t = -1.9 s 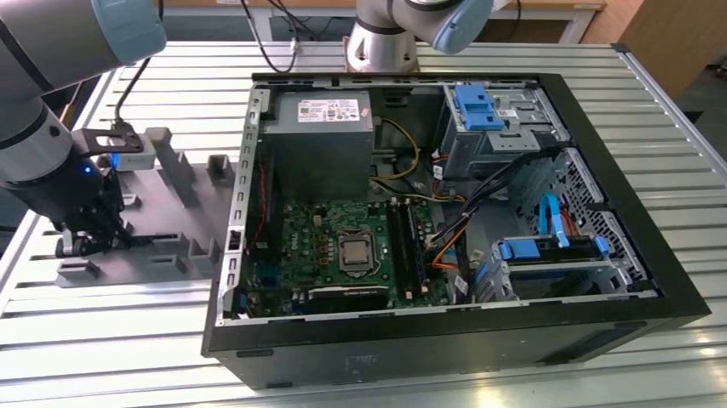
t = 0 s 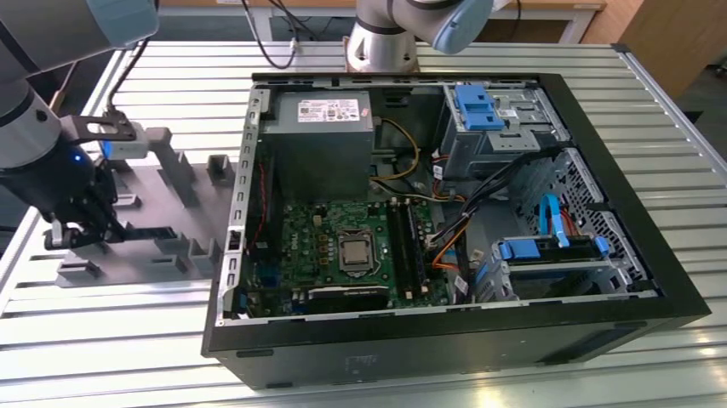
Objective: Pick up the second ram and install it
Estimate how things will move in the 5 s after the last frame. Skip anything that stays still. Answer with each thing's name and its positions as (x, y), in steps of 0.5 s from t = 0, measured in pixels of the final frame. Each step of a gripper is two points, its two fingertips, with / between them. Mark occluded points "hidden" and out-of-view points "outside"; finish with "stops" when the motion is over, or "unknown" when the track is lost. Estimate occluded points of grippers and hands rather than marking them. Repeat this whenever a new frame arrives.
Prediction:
RAM stick: (124, 235) (123, 234) (122, 233) (121, 232) (120, 230) (119, 229) (118, 228) (117, 226) stops
gripper: (119, 239)/(119, 241) (117, 236)/(116, 238) (117, 235)/(116, 238) (116, 235)/(115, 238) (115, 234)/(115, 237) (115, 233)/(114, 236) (114, 232)/(113, 235) (112, 231)/(111, 233) stops

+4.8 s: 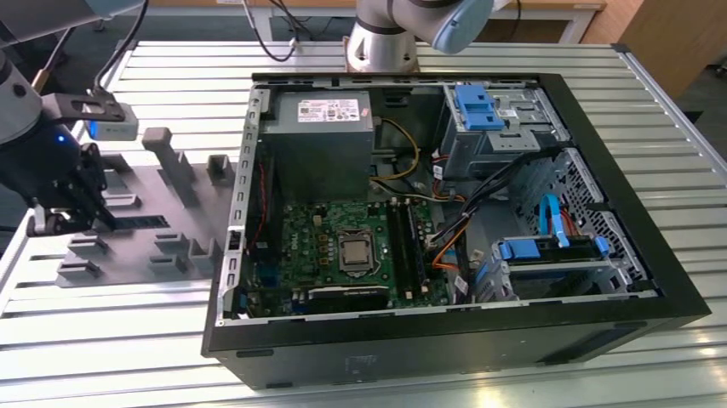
RAM stick: (114, 223) (112, 223) (111, 221) (110, 220) (108, 218) (107, 216) (106, 214) (104, 212) (102, 210) stops
gripper: (110, 228)/(109, 231) (109, 227)/(108, 230) (108, 226)/(107, 229) (106, 224)/(105, 227) (104, 222)/(103, 225) (103, 221)/(102, 224) (102, 220)/(101, 222) (100, 217)/(99, 220) (98, 215)/(97, 218) stops

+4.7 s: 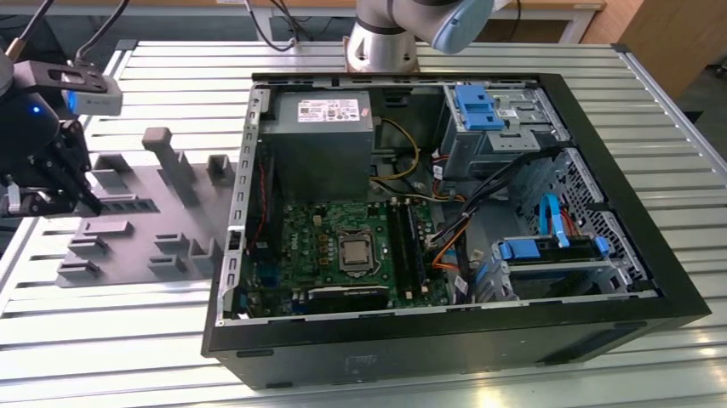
RAM stick: (99, 207) (97, 206) (96, 204) (94, 203) (93, 201) (91, 199) (90, 197) (88, 195) (85, 193) (83, 190) (81, 187)
gripper: (96, 214)/(95, 216) (95, 212)/(94, 215) (93, 211)/(92, 213) (92, 209)/(90, 212) (90, 207)/(89, 210) (88, 205)/(87, 208) (87, 204)/(86, 207) (85, 202)/(84, 205) (83, 200)/(82, 203) (81, 198)/(80, 201) (79, 196)/(78, 199)

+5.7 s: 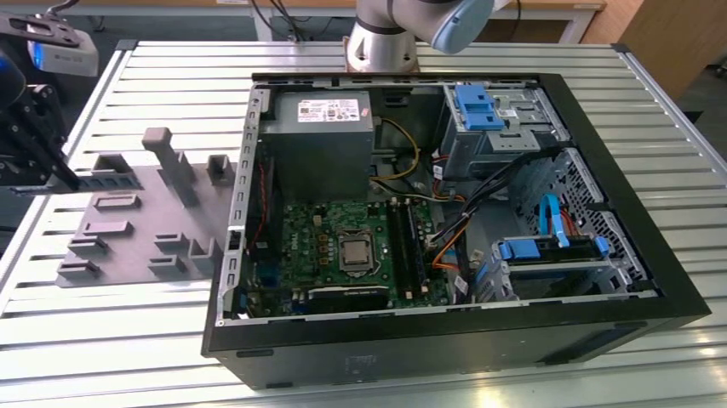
RAM stick: (77, 184) (75, 181) (73, 178) (70, 176) (67, 173) (64, 171) (63, 169) (61, 168) stops
gripper: (75, 191)/(74, 194) (73, 189)/(71, 192) (70, 186)/(69, 189) (67, 183)/(66, 186) (65, 180)/(63, 183) (62, 178)/(61, 181) (61, 177)/(60, 180) stops

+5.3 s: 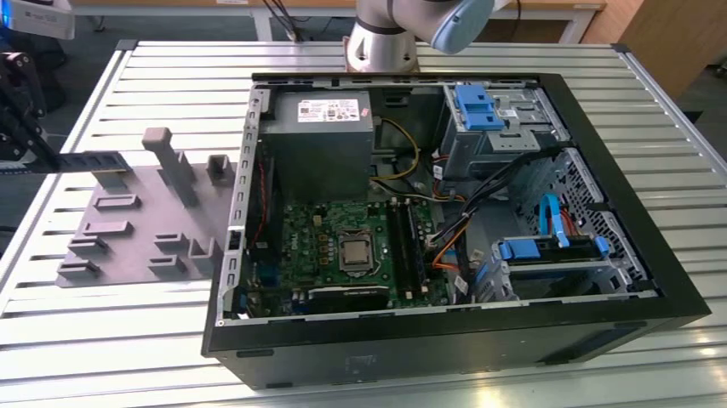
RAM stick: (57, 163) (54, 161) (52, 159) (50, 158) (48, 156) (45, 153) (43, 150) (40, 147) (37, 145) stops
gripper: (57, 171)/(55, 175) (55, 170)/(53, 173) (53, 168)/(51, 171) (51, 166)/(50, 169) (50, 164)/(48, 167) (49, 163)/(47, 166) (47, 161)/(45, 164) (43, 157)/(41, 160) (40, 154)/(38, 157) (38, 151)/(36, 155) (36, 149)/(34, 153)

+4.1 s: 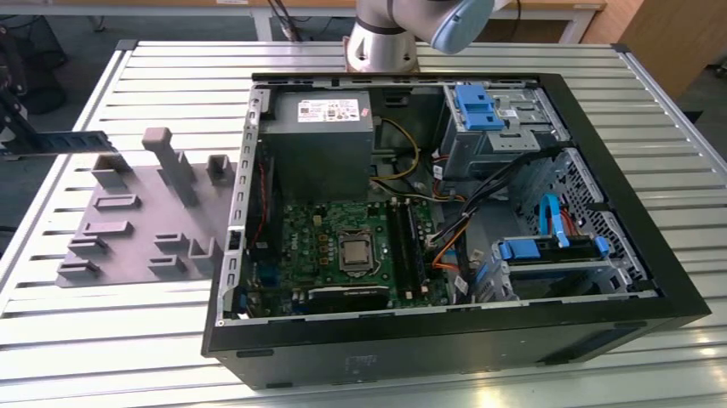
RAM stick: (36, 144) (34, 142) (33, 140) (31, 138) (29, 136) (26, 133) (24, 130) (21, 127) (23, 125) (39, 125) (56, 125)
gripper: (40, 153)/(38, 157) (37, 151)/(35, 154) (36, 149)/(34, 152) (34, 148)/(33, 151) (33, 146)/(31, 150) (31, 144)/(29, 147) (28, 141)/(26, 144) (24, 137)/(22, 140) (24, 136)/(22, 140) (35, 136)/(33, 139) (58, 136)/(56, 139)

